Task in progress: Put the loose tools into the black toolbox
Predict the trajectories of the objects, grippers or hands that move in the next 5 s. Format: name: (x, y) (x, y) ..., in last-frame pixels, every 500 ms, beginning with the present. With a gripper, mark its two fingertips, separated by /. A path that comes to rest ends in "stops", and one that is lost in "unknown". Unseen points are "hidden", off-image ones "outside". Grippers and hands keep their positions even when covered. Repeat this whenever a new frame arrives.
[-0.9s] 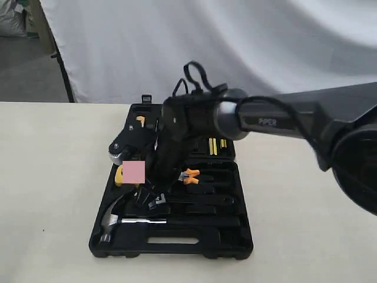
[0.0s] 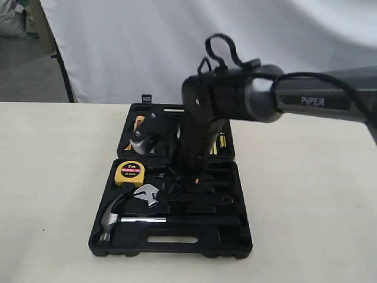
robot's right gripper: (177, 185)/(177, 185) (194, 191)/(194, 191) (204, 115)/(204, 115) (233, 134)/(233, 134) (296, 220)/(296, 220) (338, 241)/(338, 241) (360, 229)/(360, 229) outside outside outside outside

